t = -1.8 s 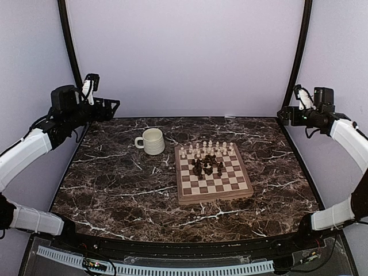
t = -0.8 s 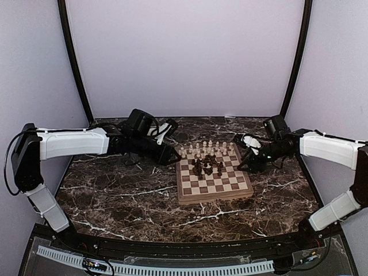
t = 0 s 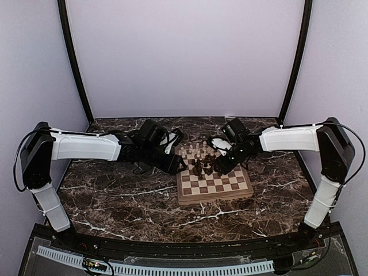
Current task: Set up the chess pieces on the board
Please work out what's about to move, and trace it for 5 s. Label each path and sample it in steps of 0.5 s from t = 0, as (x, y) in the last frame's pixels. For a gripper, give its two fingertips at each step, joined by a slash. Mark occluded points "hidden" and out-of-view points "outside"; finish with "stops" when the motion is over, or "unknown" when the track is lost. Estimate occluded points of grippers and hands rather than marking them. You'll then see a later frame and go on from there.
dark chess bishop: (220, 171) (220, 171) (222, 172) (221, 171) (220, 170) (219, 169) (217, 165) (217, 165) (216, 165) (214, 166) (209, 170)
robot's left gripper: (175, 164)/(186, 168) (175, 163)/(186, 168) (176, 162)/(187, 167) (187, 156)/(196, 160) (205, 153)/(211, 156) (208, 156)/(213, 157) (210, 165)/(213, 165) (212, 166)/(215, 166) (215, 161)/(216, 160) (215, 162)/(216, 161) (202, 163)/(204, 164)
robot's right gripper: (216, 169)/(224, 162) (220, 173)/(228, 167) (223, 174)/(225, 172) (222, 166)/(224, 164) (219, 172)/(220, 170) (219, 171)/(220, 169) (219, 167)/(220, 165) (218, 167)/(219, 164) (218, 167)/(219, 164) (218, 166)/(219, 164) (245, 155)/(248, 150)

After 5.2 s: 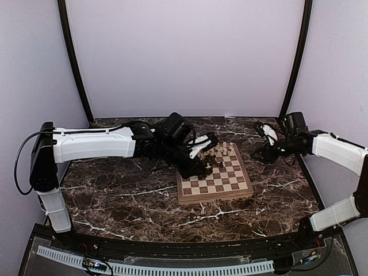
dark chess bishop: (206, 174) (204, 188) stops
robot's left gripper: (203, 169)/(204, 172) (205, 186)/(206, 189) (206, 185)/(207, 188) (206, 184)/(207, 187) (203, 183)/(207, 191) (203, 170)/(209, 181) (187, 152)/(196, 157) (188, 160)/(194, 163) (189, 158)/(196, 160) (191, 159)/(194, 160) (183, 153)/(186, 154)

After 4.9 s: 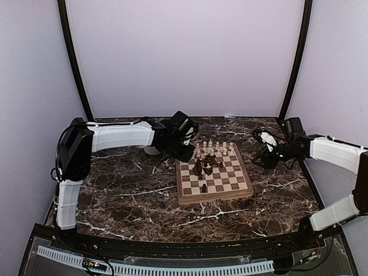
robot's left gripper: (187, 156)/(189, 157) (182, 172)/(184, 173) (185, 181)/(187, 182) (188, 180)/(190, 181) (186, 180)/(188, 182) (185, 180)/(189, 183) (188, 164)/(197, 170) (192, 158)/(199, 162) (194, 161)/(198, 164) stops

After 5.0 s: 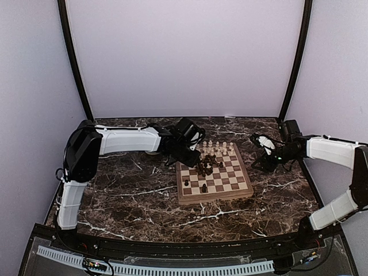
dark chess pawn: (195, 166) hidden hidden (195, 182) stops
robot's left gripper: (194, 161)/(196, 162) (193, 161)/(195, 162) (196, 176)/(198, 177) (193, 180)/(195, 182) (193, 179)/(196, 182) (193, 179)/(196, 182) (193, 170)/(200, 176) (169, 124)/(178, 126) (161, 130)/(169, 130) stops
robot's right gripper: (252, 166)/(257, 160) (252, 166)/(257, 160) (252, 166)/(257, 161) (252, 167)/(257, 161) (252, 167)/(257, 161) (252, 167)/(257, 161) (251, 164)/(255, 158) (224, 162)/(226, 155) (211, 170)/(213, 163) (211, 170)/(212, 167) (215, 162)/(216, 161)

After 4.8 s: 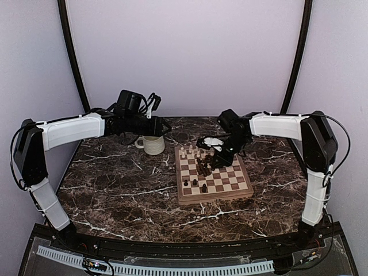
dark chess pawn: (213, 168) (212, 170) (204, 181) stops
dark chess knight: (207, 171) (207, 171) hidden hidden hidden (207, 171) (207, 171) (207, 171) (208, 171) (210, 166) (210, 161)
robot's left gripper: (163, 129)/(171, 129) (163, 129)/(171, 129) (163, 129)/(171, 130) (163, 129)/(171, 130) (164, 130)/(172, 130) (164, 130)/(172, 130) (164, 130)/(172, 130) (164, 130)/(172, 130) (165, 131)/(172, 131) (167, 133)/(174, 133) (179, 146)/(184, 147)
robot's right gripper: (213, 167)/(214, 165) (213, 169)/(213, 168) (203, 181)/(204, 179) (202, 182)/(203, 180) (202, 182)/(202, 177) (206, 169)/(208, 165) (208, 171)/(210, 166) (208, 175)/(211, 168) (210, 174)/(213, 169) (213, 170)/(215, 167) (207, 163)/(208, 161)

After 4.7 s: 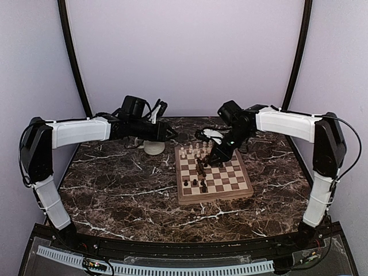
dark chess knight: (210, 162) (210, 160) (211, 157) (211, 155) (211, 155) (211, 155) (206, 162) (195, 175) (193, 185) (197, 187) (196, 189)
robot's left gripper: (171, 136)/(178, 136) (182, 147)/(187, 146) (199, 155)/(203, 150) (203, 155)/(207, 149) (207, 154)/(209, 150) (208, 154)/(209, 152) (201, 152)/(202, 152) (195, 172)/(196, 174) (192, 182)/(193, 185) (197, 184)/(199, 186) (196, 187)/(197, 189)
robot's right gripper: (209, 163)/(210, 161) (214, 160)/(215, 158) (218, 151)/(219, 147) (212, 156)/(213, 152) (212, 156)/(212, 153) (211, 156)/(212, 152) (232, 146)/(236, 138) (247, 157)/(251, 151) (246, 157)/(251, 151) (245, 160)/(250, 155) (245, 161)/(249, 155)

